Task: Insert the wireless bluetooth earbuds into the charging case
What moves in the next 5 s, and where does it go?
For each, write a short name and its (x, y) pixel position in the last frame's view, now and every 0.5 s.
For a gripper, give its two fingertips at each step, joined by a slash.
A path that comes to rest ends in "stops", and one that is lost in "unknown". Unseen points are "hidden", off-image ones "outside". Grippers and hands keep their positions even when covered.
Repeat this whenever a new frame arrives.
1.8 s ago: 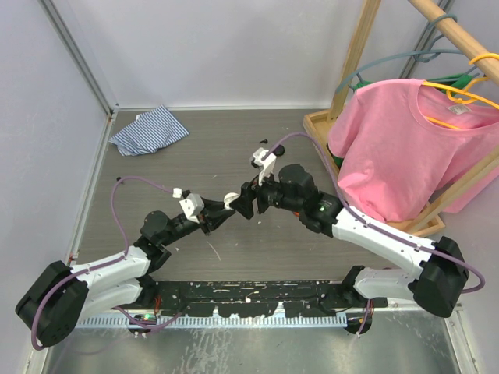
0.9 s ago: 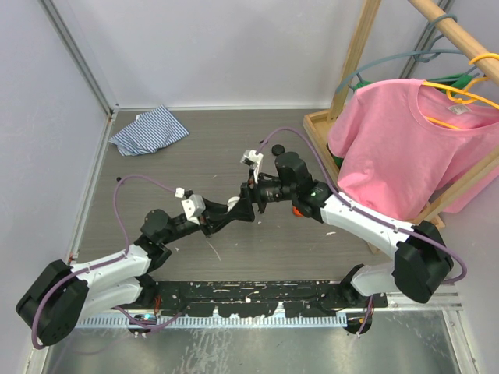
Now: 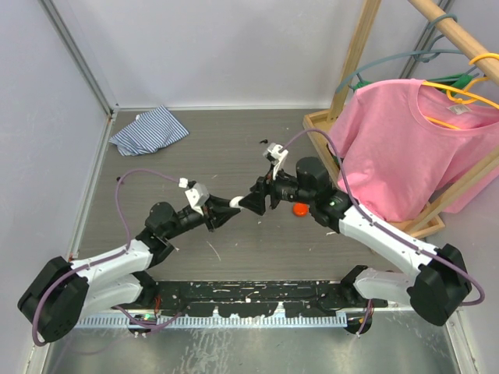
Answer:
white round charging case: (236, 203) (245, 200) (269, 213) (283, 216) stops
robot's left gripper: (236, 203)/(239, 207) (242, 202)/(245, 205) (266, 216)/(269, 217) (281, 220)/(286, 220) (281, 216)/(291, 216) (257, 213)/(277, 215) (204, 184)/(231, 188) (170, 178)/(201, 186) (159, 185)/(190, 193) stops
robot's right gripper: (240, 202)/(250, 189) (267, 198)/(286, 188) (282, 201)/(303, 194) (289, 198)/(311, 192) (289, 198)/(310, 193) (287, 199)/(310, 193) (272, 184)/(295, 176) (266, 163)/(288, 156) (269, 158)/(288, 153) (268, 152)/(285, 148) (271, 159)/(283, 155)

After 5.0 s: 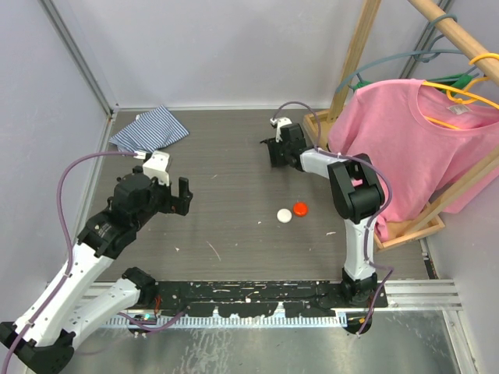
black round charging case: (277, 157) (266, 170) (256, 185) (246, 199) (242, 201) (240, 200) (239, 199) (239, 198) (239, 198) (234, 202) (232, 201)
robot's left gripper: (162, 186)/(191, 193) (168, 187)/(196, 194) (183, 193)/(207, 197) (205, 196)/(223, 198) (223, 201)/(233, 202) (231, 201)/(236, 201) (236, 200)/(239, 200) (240, 200)/(242, 200) (241, 201)/(243, 202) (233, 206)/(235, 208) (231, 200)/(234, 204)
robot's right gripper: (272, 161)/(284, 157) (262, 173)/(274, 167) (252, 188)/(263, 176) (243, 205)/(250, 189) (237, 210)/(242, 192) (236, 209)/(240, 191) (234, 206)/(240, 189) (234, 205)/(240, 188) (234, 207)/(241, 189) (240, 214)/(249, 187) (242, 207)/(251, 178)

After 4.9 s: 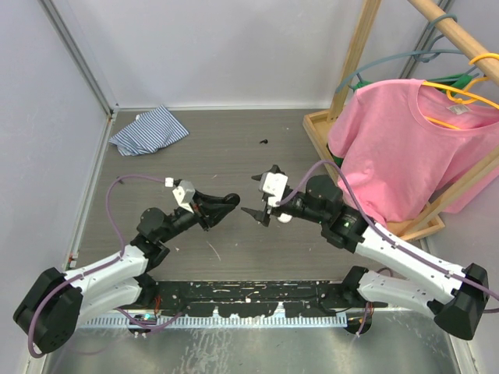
black round charging case: (232, 200) (235, 209) (235, 212) (235, 212) (236, 212) (234, 209) (226, 201) (220, 196) stops
robot's left gripper: (231, 200)/(234, 204) (234, 208)/(236, 214) (234, 212)/(236, 217) (235, 212)/(237, 218) (236, 215)/(238, 220) (235, 214)/(237, 220) (224, 203)/(228, 207) (218, 199)/(222, 202) stops
robot's right gripper: (242, 207)/(251, 178) (237, 214)/(242, 187) (237, 216)/(242, 190) (237, 215)/(242, 190) (239, 208)/(246, 183) (239, 206)/(247, 180) (243, 182)/(258, 163) (258, 153)/(275, 146) (263, 143)/(275, 140) (261, 140)/(270, 138) (262, 140)/(268, 139)

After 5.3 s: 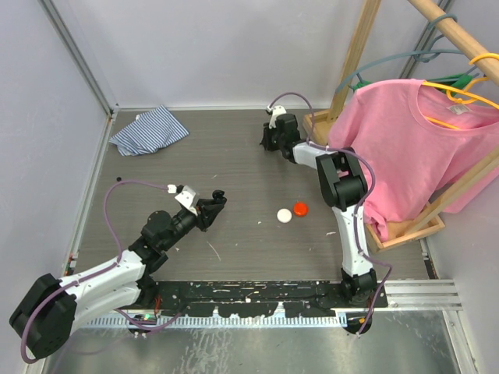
black round charging case: (219, 196) (218, 195) (217, 194) (214, 193) (213, 192) stops
black earbud: (263, 143) (255, 170) (249, 198) (252, 210) (256, 213) (261, 208) stops
robot's right gripper: (262, 143)/(266, 142) (262, 164)/(265, 162) (249, 196)/(252, 193) (253, 211)/(256, 207) (257, 212)/(262, 204) (263, 208)/(268, 199) (264, 195)/(272, 187) (261, 198)/(272, 194) (261, 205)/(271, 201) (259, 205)/(269, 201) (260, 205)/(266, 202)

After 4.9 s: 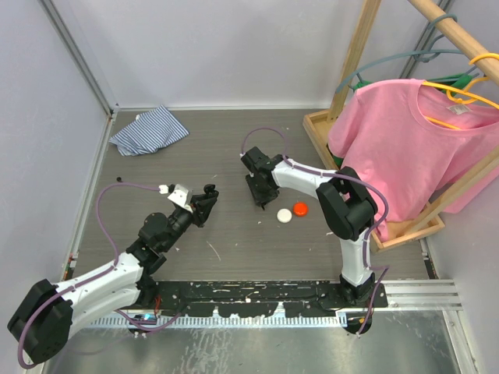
black round charging case: (211, 191) (211, 191) (212, 191) (216, 193) (220, 196) (224, 199) (225, 200) stops
robot's left gripper: (210, 195)/(214, 197) (210, 195)/(214, 197) (210, 195)/(215, 198) (215, 197)/(219, 200) (220, 199)/(224, 203) (222, 202)/(226, 206) stops
robot's right gripper: (260, 205)/(266, 202) (263, 205)/(267, 204) (264, 199)/(269, 198) (258, 187)/(263, 186) (250, 183)/(254, 181) (235, 187)/(239, 184) (229, 195)/(232, 191) (227, 195)/(230, 190) (223, 198)/(225, 194) stops

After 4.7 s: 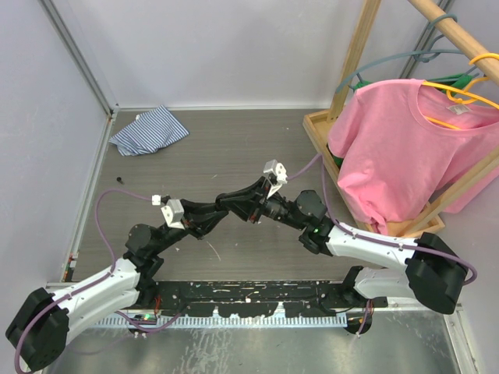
robot's right gripper: (221, 200)/(223, 196) (221, 199)/(224, 195) (221, 199)/(224, 194) (223, 200)/(225, 195) (223, 199)/(226, 195) (226, 199)/(228, 195) (225, 202)/(229, 196) (234, 193)/(241, 186) (237, 199)/(245, 192) (235, 201)/(243, 193) (232, 203)/(241, 193)

